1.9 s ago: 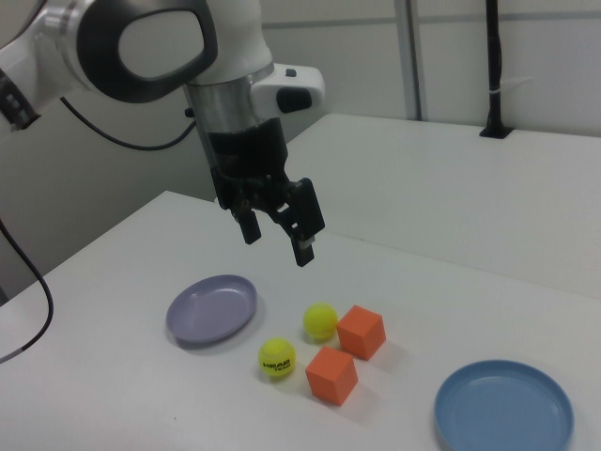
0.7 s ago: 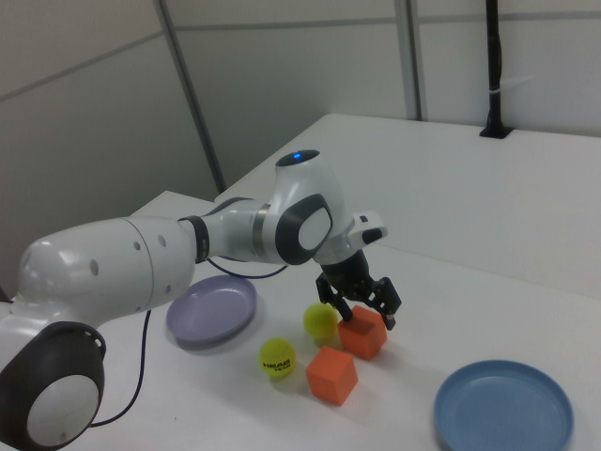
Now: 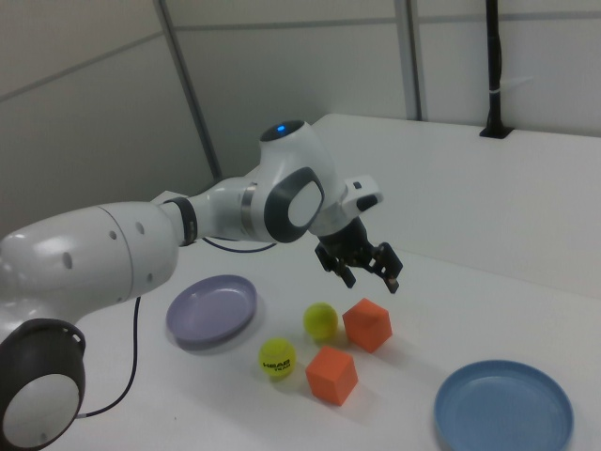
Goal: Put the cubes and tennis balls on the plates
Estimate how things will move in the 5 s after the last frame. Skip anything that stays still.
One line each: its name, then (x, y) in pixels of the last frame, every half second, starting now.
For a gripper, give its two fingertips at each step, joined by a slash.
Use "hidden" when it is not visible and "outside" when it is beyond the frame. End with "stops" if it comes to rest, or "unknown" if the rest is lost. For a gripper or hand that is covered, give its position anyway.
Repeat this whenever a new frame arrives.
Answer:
orange cube: (367, 325) (366, 326) (364, 326) (380, 327) (396, 328) (399, 328) (399, 328) (409, 336) (437, 360) (464, 383) (481, 400)
gripper: (395, 291)/(355, 286) (381, 314)/(343, 308) (377, 321)/(345, 319) (373, 322)/(358, 322) (385, 303)/(366, 302) (407, 303)/(369, 302) (415, 327)/(376, 325) (421, 330)/(382, 330) (420, 327)/(392, 326) (478, 362)/(448, 356) (499, 399)/(457, 383)

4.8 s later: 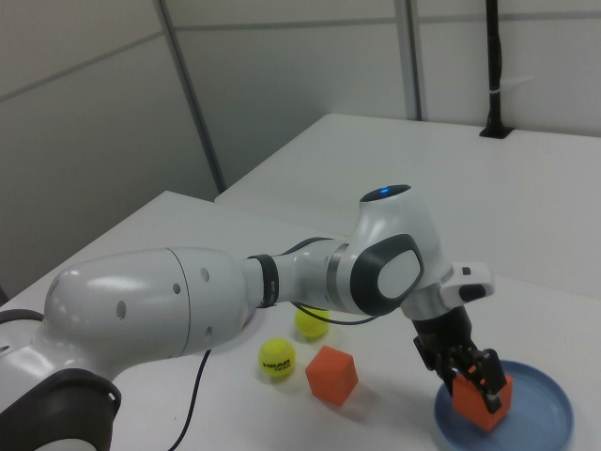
orange cube: (332, 375) (332, 375) (333, 375) (337, 375) (342, 375) (382, 372) (468, 366) (510, 378) (519, 390) stops
gripper: (494, 409)/(461, 396) (451, 377)/(405, 365) (358, 336)/(317, 335) (360, 361)/(319, 360) (364, 375)/(323, 375) (373, 366)/(346, 365) (494, 339)/(463, 332) (521, 374)/(489, 363) (492, 338)/(449, 321) (369, 280)/(332, 274) (327, 302)/(291, 300)

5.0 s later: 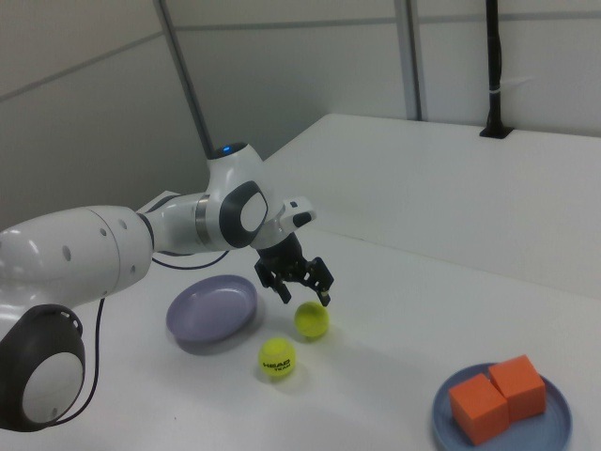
plain yellow tennis ball: (312, 319) (301, 311) (286, 303) (257, 302) (228, 301) (224, 301) (226, 302) (225, 302) (224, 294) (224, 286) (222, 283)
yellow tennis ball with HEAD logo: (277, 357) (277, 357) (277, 357) (277, 357) (277, 357) (277, 357) (277, 357) (271, 353) (242, 333) (213, 312) (205, 310)
gripper: (327, 302)/(291, 300) (328, 321)/(296, 321) (297, 295)/(271, 295) (236, 283)/(211, 285) (232, 288)/(199, 289) (240, 317)/(205, 323) (287, 346)/(252, 353) (291, 363)/(263, 369) (249, 311)/(223, 317) (221, 307)/(196, 312) (214, 282)/(181, 288)

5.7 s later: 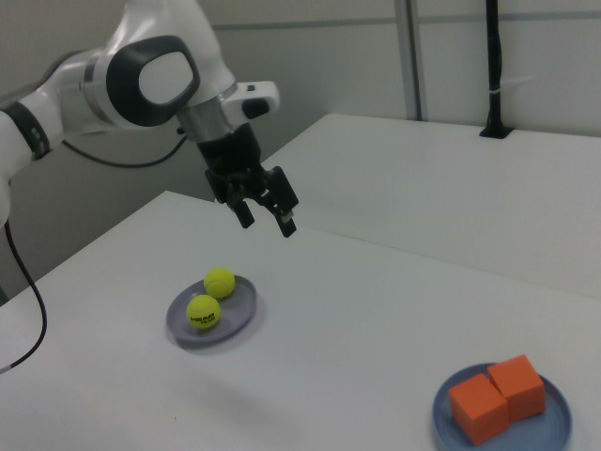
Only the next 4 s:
gripper: (292, 234)/(254, 225) (332, 284)/(295, 258) (362, 321)/(327, 285) (366, 326)/(330, 287) (355, 323)/(320, 284) (354, 322)/(318, 283) (349, 317)/(314, 278) (348, 315)/(312, 275) (348, 301)/(307, 266)

